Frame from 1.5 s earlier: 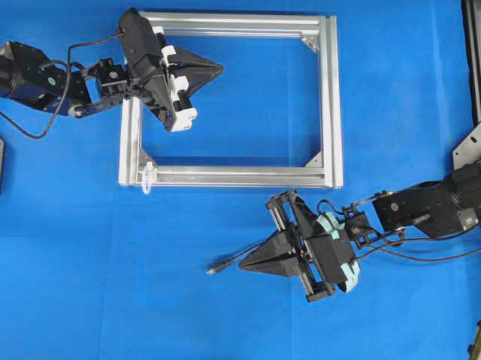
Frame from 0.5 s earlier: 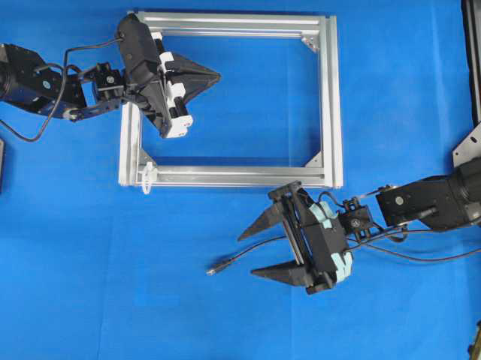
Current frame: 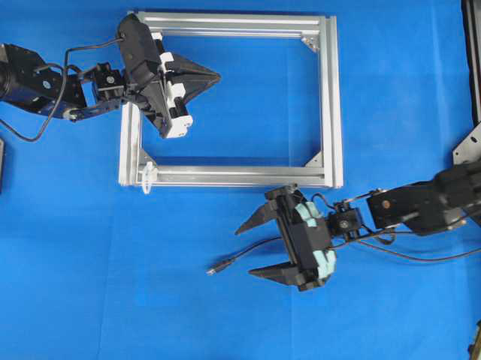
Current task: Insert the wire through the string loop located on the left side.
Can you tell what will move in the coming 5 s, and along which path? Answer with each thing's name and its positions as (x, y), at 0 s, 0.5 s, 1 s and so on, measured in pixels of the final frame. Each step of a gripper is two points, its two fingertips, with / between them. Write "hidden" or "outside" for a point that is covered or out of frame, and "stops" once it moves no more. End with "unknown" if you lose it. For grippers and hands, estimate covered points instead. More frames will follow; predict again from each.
black wire with plug: (344, 242) (343, 244) (342, 247) (342, 247) (344, 242) (344, 241) (344, 241) (344, 241) (344, 230) (348, 197) (340, 196)
robot's right gripper: (252, 280)/(238, 233) (247, 280)/(235, 237) (241, 259)/(241, 258) (242, 258)/(242, 257) (249, 253)/(249, 252) (251, 251)/(251, 250) (251, 251)/(250, 250) (251, 251)/(251, 250) (249, 236)/(249, 235) (247, 183)/(247, 181) (230, 182)/(230, 181)

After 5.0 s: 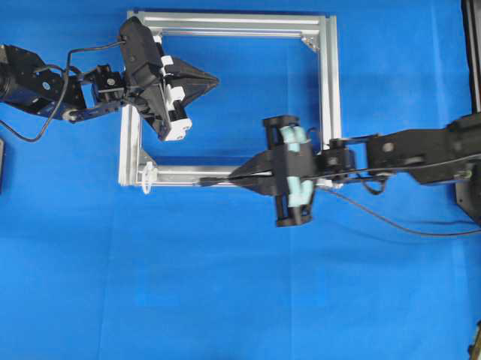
black wire with plug: (340, 196) (326, 199) (313, 202) (313, 202) (313, 202) (308, 202) (298, 210) stops
robot's left gripper: (218, 80)/(219, 83) (218, 81)/(219, 84) (218, 82)/(219, 85) (218, 82)/(219, 85) (218, 82)/(219, 85) (218, 82)/(219, 85) (218, 82)/(219, 85) (218, 82)/(219, 85) (180, 81)/(181, 83) (115, 94)/(116, 97) (105, 110)/(106, 113)
robot's right gripper: (230, 182)/(230, 181) (188, 181)/(188, 180) (185, 179)/(185, 178) (185, 179)/(185, 178) (185, 178)/(185, 177) (177, 179)/(177, 178) (153, 181)/(153, 180) stops

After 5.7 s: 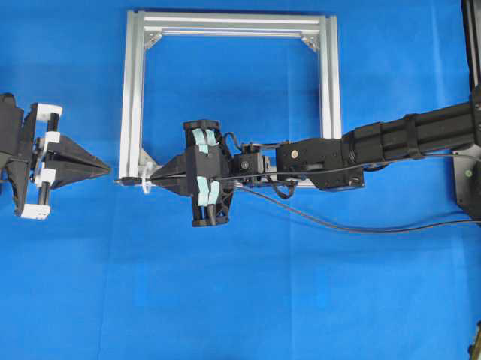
robot's left gripper: (107, 170)/(106, 173) (109, 152)/(104, 193) (113, 146)/(107, 197) (132, 148)/(128, 198) (141, 152)/(137, 201) (137, 160)/(135, 206) (138, 160)/(135, 206) (138, 160)/(135, 206) (138, 161)/(136, 205) (139, 179)/(138, 186) (139, 179)/(138, 186)

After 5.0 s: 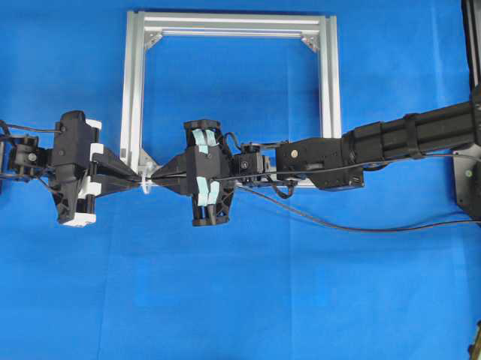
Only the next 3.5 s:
black wire with plug: (296, 211) (293, 210) (274, 212) (255, 215) (249, 215) (248, 215) (256, 215) (261, 214)
robot's left gripper: (139, 179)/(138, 186) (132, 178)/(131, 185) (90, 177)/(89, 184) (57, 171)/(56, 178) (43, 172)/(41, 179) (43, 177)/(41, 185) (52, 160)/(40, 205) (55, 151)/(44, 199)
robot's right gripper: (153, 184)/(153, 178) (160, 207)/(160, 159) (168, 208)/(168, 161) (168, 208)/(168, 161) (168, 208)/(168, 161) (168, 208)/(168, 161) (163, 207)/(163, 158) (154, 194)/(155, 140)

